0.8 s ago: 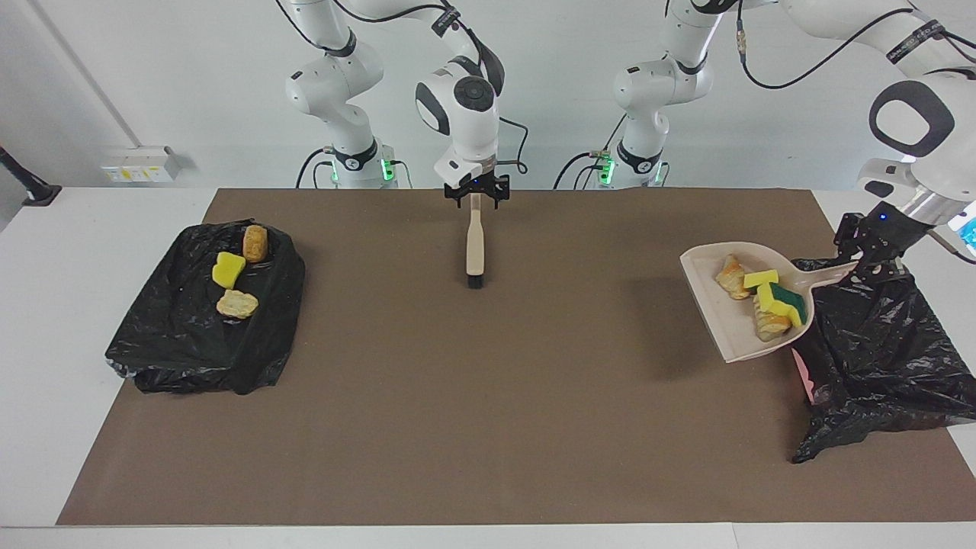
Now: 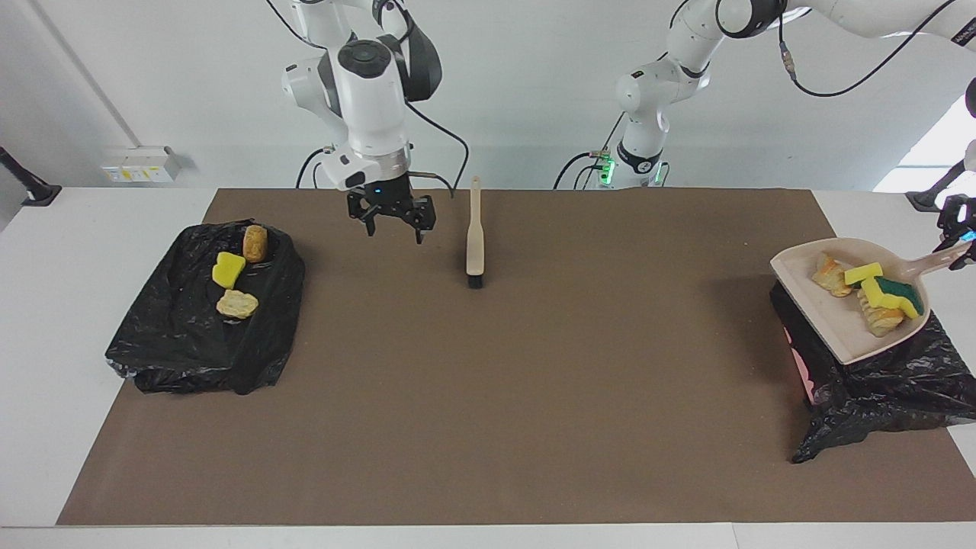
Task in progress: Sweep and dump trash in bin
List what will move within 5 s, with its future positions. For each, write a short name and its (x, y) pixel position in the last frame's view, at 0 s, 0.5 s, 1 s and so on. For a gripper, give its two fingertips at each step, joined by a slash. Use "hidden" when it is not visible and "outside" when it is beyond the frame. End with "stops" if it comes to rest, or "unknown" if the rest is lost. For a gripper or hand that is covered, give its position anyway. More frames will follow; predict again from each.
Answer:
beige dustpan: (857, 296) (896, 299) (932, 306) (945, 307) (950, 305) (958, 293) (921, 297) (848, 308) (777, 327) (719, 348) (657, 347)
golden bread piece: (831, 276) (868, 279) (860, 291) (827, 300) (825, 300) (825, 300) (825, 300) hidden hidden (825, 300) (825, 300)
small yellow sponge: (863, 273) (899, 276) (888, 298) (833, 319) (830, 320) (830, 320) (830, 320) hidden hidden (830, 320) (830, 320)
yellow and green sponge: (892, 296) (928, 297) (907, 316) (843, 347) (839, 349) (839, 349) (839, 349) hidden hidden (839, 349) (839, 349)
tan bread piece: (880, 314) (926, 317) (911, 335) (863, 357) stops
robot's left gripper: (945, 253)/(959, 266) outside outside outside outside outside outside (921, 236)/(938, 248) (836, 259)/(853, 269) (755, 270)/(773, 277) (666, 268)/(683, 272)
robot's right gripper: (377, 234)/(421, 241) (286, 209)/(336, 213) (253, 198)/(304, 203) (222, 203)/(275, 202) (207, 205)/(261, 203) (207, 212)/(262, 211) (214, 208)/(269, 208) (237, 205)/(292, 205) (199, 206)/(255, 207) stops

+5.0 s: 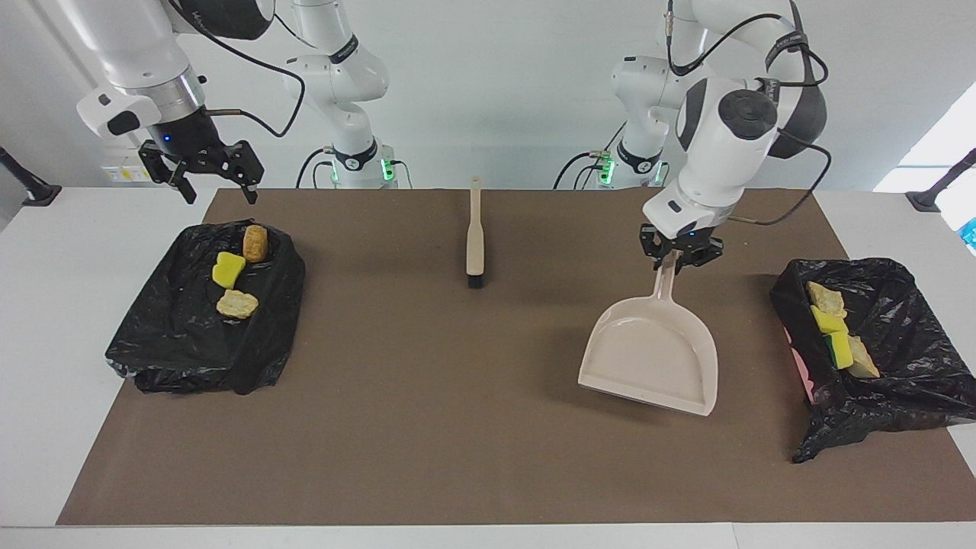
beige dustpan: (651, 346) (570, 352) (510, 357) (490, 364) (485, 372) stops
robot's left gripper: (659, 268)/(676, 272) (550, 287)/(565, 290) (491, 289)/(506, 290) (480, 305)/(495, 305) (481, 304)/(509, 305) (518, 300)/(562, 297) (604, 307)/(652, 305) (700, 284)/(752, 286) (778, 252)/(832, 257) (780, 233)/(835, 239) (773, 214)/(827, 220)

